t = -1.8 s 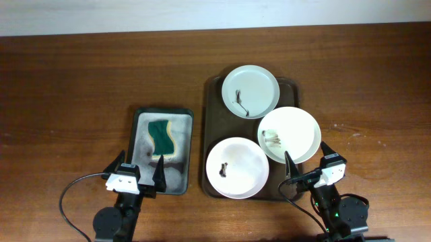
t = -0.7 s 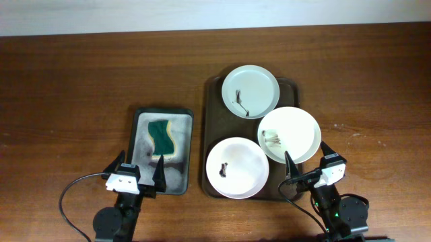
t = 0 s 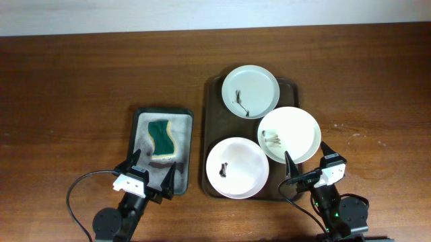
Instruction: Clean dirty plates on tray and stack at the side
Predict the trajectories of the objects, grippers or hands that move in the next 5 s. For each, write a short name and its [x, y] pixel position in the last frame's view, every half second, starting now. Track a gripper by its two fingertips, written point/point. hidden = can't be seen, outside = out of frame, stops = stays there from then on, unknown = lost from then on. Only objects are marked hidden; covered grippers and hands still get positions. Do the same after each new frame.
green and yellow sponge: [162, 139] [162, 139] [162, 139] [164, 145] [165, 145] [201, 142] [222, 153] [232, 153] [226, 154] [179, 144] [165, 156]
pale pink plate: [237, 168] [237, 168] [237, 168] [237, 168] [237, 168] [236, 164] [235, 161] [238, 157] [237, 157] [237, 158] [246, 144]
cream white plate: [289, 135] [289, 135] [289, 135] [289, 135] [289, 135] [290, 135] [291, 135] [295, 132] stops
robot's left gripper: [141, 151]/[174, 163] [146, 151]/[178, 167] [138, 150]/[172, 153] [165, 140]/[165, 139] [163, 147]/[163, 147] [193, 134]/[193, 134] [237, 160]/[237, 160] [221, 148]/[221, 148] [237, 158]/[237, 158] [180, 135]/[180, 135] [145, 148]/[164, 146]
robot's right gripper: [287, 152]/[320, 144] [277, 158]/[308, 144] [277, 153]/[307, 141] [267, 168]/[287, 162] [268, 174]/[287, 172] [264, 167]/[264, 167] [263, 164]/[264, 164] [264, 164]/[264, 164] [265, 164]/[265, 164] [264, 165]/[264, 165] [285, 142]/[285, 142]

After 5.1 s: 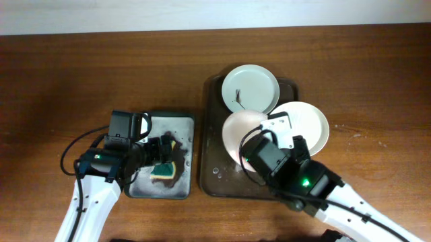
green and yellow sponge: [164, 160] [164, 160] [164, 160] [164, 160] [164, 160] [164, 160] [164, 160] [164, 160] [164, 161] [164, 161] [178, 147]
pale pink plate: [249, 141] [249, 136] [250, 133] [251, 133] [315, 118] [363, 133] [371, 136] stops
cream white plate: [298, 130] [298, 130] [298, 130] [298, 130] [298, 130] [298, 130] [297, 130] [259, 151] [249, 157] stops
robot's left gripper: [137, 150]/[170, 146] [137, 151]/[170, 147] [137, 151]/[170, 147] [137, 151]/[170, 147] [137, 151]/[170, 147] [137, 151]/[170, 147] [137, 151]/[170, 147] [137, 151]/[170, 147] [153, 164]/[174, 160] [153, 165]/[175, 163] [165, 159]/[165, 159]
robot's right gripper: [286, 137]/[286, 137] [279, 136]/[279, 136] [280, 135]/[280, 135] [281, 133]/[281, 133] [343, 131]/[343, 131] [382, 138]/[389, 155] [324, 131]/[326, 132] [282, 160]/[283, 161] [276, 153]/[289, 150] [276, 153]/[288, 151] [283, 154]/[294, 153]

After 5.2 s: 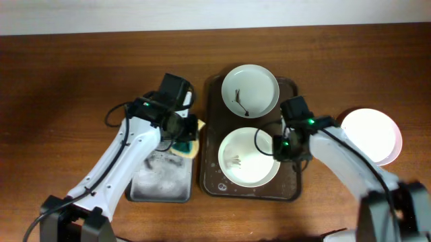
green and yellow sponge: [188, 139] [246, 152] [228, 144] [240, 151] [180, 139] [162, 160] [165, 163] stops
cream white plate: [249, 157] [249, 150] [243, 147] [246, 151] [255, 146] [253, 143] [255, 139] [253, 135] [253, 135] [300, 135] [371, 136]
robot's left gripper: [188, 132]/[188, 132] [250, 146]/[250, 146] [225, 137]/[225, 137] [244, 148]/[244, 148] [181, 131]/[181, 131] [159, 153]/[162, 152] [145, 154]/[176, 151] stops
robot's right gripper: [278, 156]/[284, 156] [275, 151]/[275, 151] [271, 153]/[272, 153] [276, 153]/[276, 153] [285, 147]/[285, 147] [284, 140]/[284, 140] [278, 138]/[279, 138] [274, 132]/[275, 132] [274, 132]/[275, 132] [284, 127]/[284, 127] [387, 141]/[397, 160]

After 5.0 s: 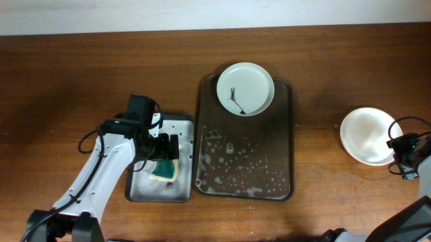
green and yellow sponge: [165, 163] [165, 163] [165, 163] [165, 163] [165, 164] [166, 166] [179, 150] [220, 140] [241, 148] [241, 151] [198, 143]
pale blue plate: [245, 89] [243, 107] [239, 141] [242, 150] [244, 150] [244, 150] [244, 150] [243, 149] [245, 149] [247, 148] [250, 150]
robot's left gripper: [145, 154]/[177, 151] [145, 154]/[176, 151] [145, 154]/[176, 151] [145, 154]/[176, 151] [151, 154]/[180, 151] [165, 162]/[166, 162] [166, 164]/[166, 164] [224, 129]/[224, 129] [214, 149]/[214, 149] [252, 148]/[252, 148] [201, 131]/[201, 131]
robot's right gripper: [393, 149]/[401, 166] [264, 95]/[270, 95] [263, 146]/[276, 150] [275, 151]/[276, 151] [267, 151]/[279, 150] [268, 154]/[279, 153] [273, 149]/[279, 148] [271, 146]/[271, 146] [266, 149]/[266, 149] [274, 148]/[275, 148] [279, 150]/[279, 150]

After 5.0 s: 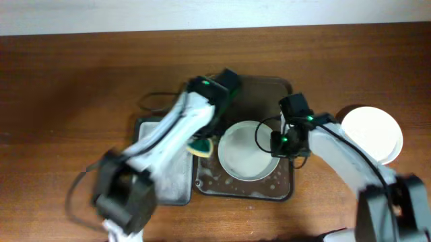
green and yellow sponge: [202, 141] [163, 164] [160, 167] stops
pale blue plate: [249, 151] [259, 147] [256, 139] [260, 129] [265, 127] [270, 119] [295, 115] [374, 124] [372, 135] stops
robot's left gripper: [204, 135]/[204, 135] [155, 157]/[162, 156] [142, 144]/[176, 142] stops
robot's right gripper: [277, 152]/[278, 152] [295, 145]/[295, 145] [280, 136]/[280, 136] [287, 130]/[287, 130] [290, 128]/[290, 128] [290, 128]/[290, 128] [327, 120]/[327, 120] [396, 150]/[401, 159] [296, 125]/[328, 121] [281, 154]/[315, 129] [273, 162]/[304, 143]

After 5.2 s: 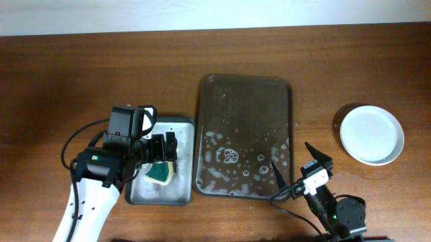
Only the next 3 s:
robot's left gripper: [142, 143]/[176, 141] [133, 138]/[170, 137] [125, 151]/[159, 154] stops

